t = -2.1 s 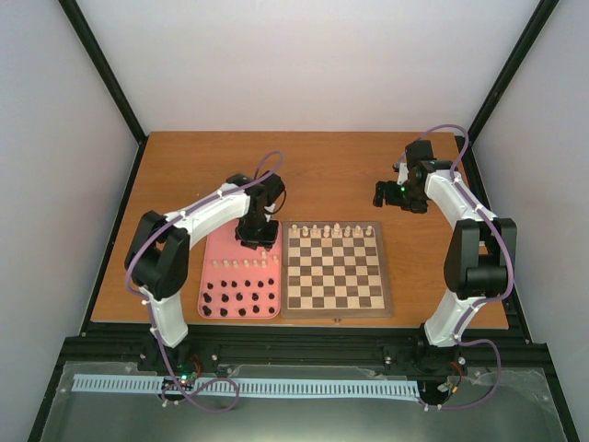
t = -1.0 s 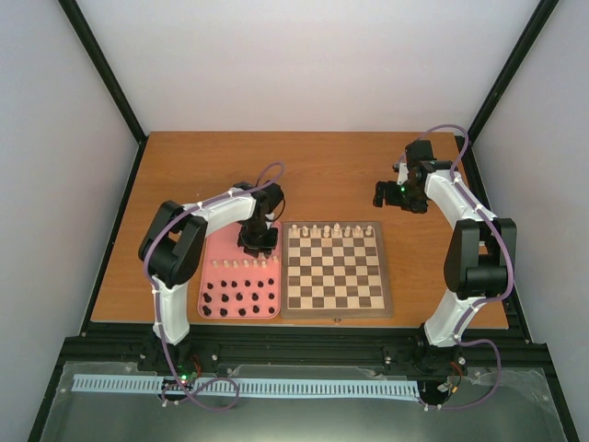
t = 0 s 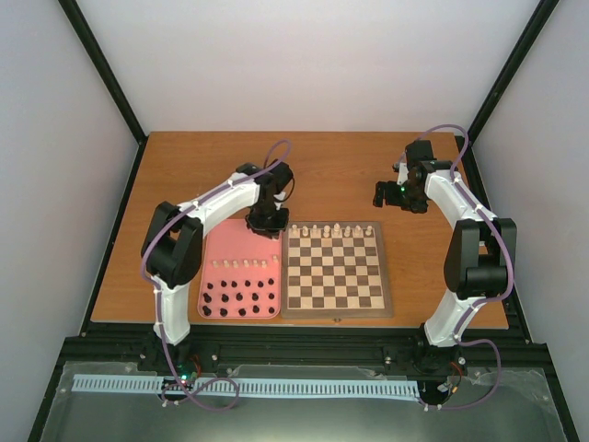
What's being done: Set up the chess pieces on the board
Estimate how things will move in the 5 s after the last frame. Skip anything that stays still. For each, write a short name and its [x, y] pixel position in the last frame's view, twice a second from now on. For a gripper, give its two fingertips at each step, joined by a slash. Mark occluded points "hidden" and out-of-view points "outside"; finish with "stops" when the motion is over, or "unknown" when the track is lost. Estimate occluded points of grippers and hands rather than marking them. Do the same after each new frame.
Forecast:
white pawn: [273, 237] [286, 241] [291, 242] stops
robot's left gripper: [274, 238]/[278, 238] [288, 244]/[292, 244] [291, 242]/[295, 243] [291, 242]/[296, 243] [292, 241]/[298, 242] [291, 240]/[298, 241] [279, 229]/[295, 230] [208, 247]/[227, 241] [207, 266]/[223, 258] [214, 265]/[226, 258] [216, 266]/[223, 262]

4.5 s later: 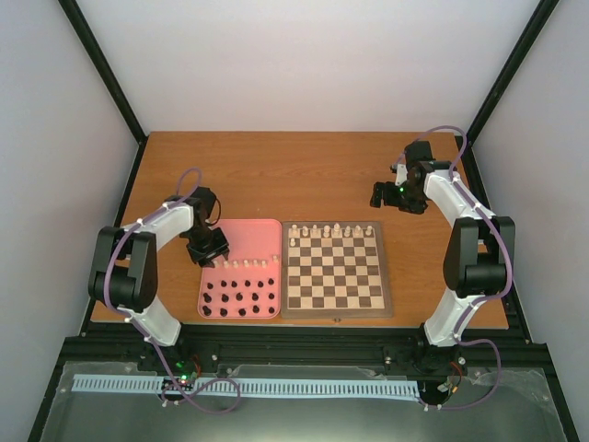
robot's left gripper: [214, 265]/[226, 258] [216, 266]/[223, 262] [219, 259]/[223, 257] [230, 235]/[234, 233] [277, 236]/[282, 236] [299, 234]/[304, 235] [303, 234]/[308, 235] [301, 243]/[305, 245] [306, 242]/[309, 245] stops

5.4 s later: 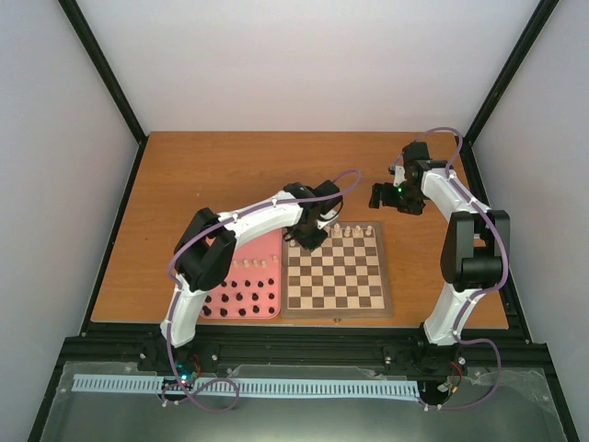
robot's left gripper: [305, 241]/[308, 244] [304, 241]/[307, 244] [303, 241]/[307, 244] [302, 240]/[307, 245] [302, 236]/[309, 242] [289, 213]/[306, 223] [210, 245]/[226, 241] [220, 266]/[233, 259] [220, 267]/[232, 259] [222, 267]/[230, 261] [226, 264]/[229, 261]

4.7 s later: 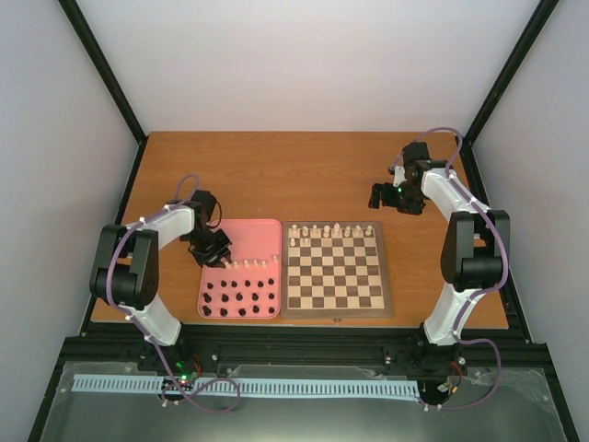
white pawn: [226, 264] [227, 260] [225, 245] hidden hidden hidden hidden hidden hidden hidden hidden
robot's left gripper: [225, 266]/[230, 262] [226, 263]/[229, 261] [226, 246]/[229, 244] [286, 224]/[290, 224] [313, 231]/[316, 233] [322, 231]/[324, 233] [322, 236]/[324, 239] [318, 242]/[320, 245] stops

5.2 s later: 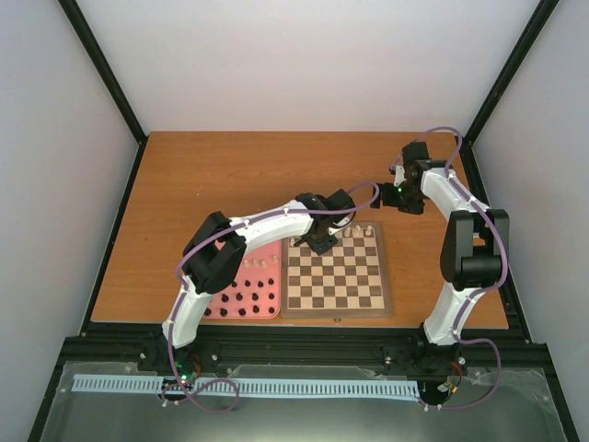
robot's left gripper: [316, 240]/[319, 244] [316, 240]/[319, 245] [318, 239]/[322, 244] [317, 228]/[322, 234] [298, 210]/[309, 218] [213, 216]/[232, 215] [173, 238]/[203, 221] [162, 239]/[191, 219] [165, 255]/[189, 230] stops
robot's right gripper: [371, 206]/[401, 211] [371, 205]/[401, 211] [371, 205]/[401, 211] [371, 206]/[401, 211] [372, 204]/[403, 209] [377, 192]/[409, 197] [291, 188]/[324, 179] [229, 241]/[253, 222] [230, 259]/[243, 246] [226, 268]/[235, 257] [227, 269]/[235, 260]

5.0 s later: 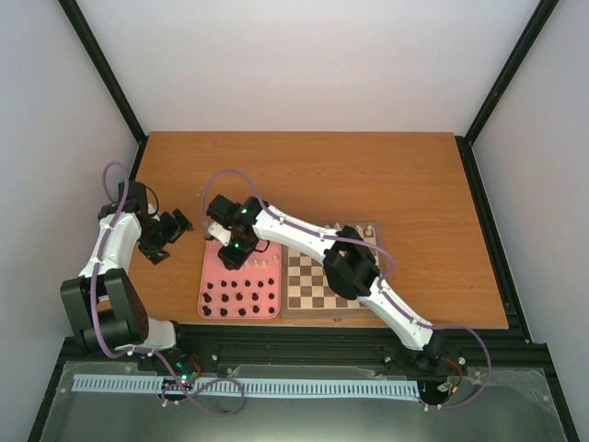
robot's right gripper: [228, 269]/[235, 260] [230, 268]/[236, 261] [234, 268]/[237, 264] [235, 265]/[237, 263] [234, 241]/[236, 239] [300, 221]/[302, 219] [330, 241]/[333, 239] stops

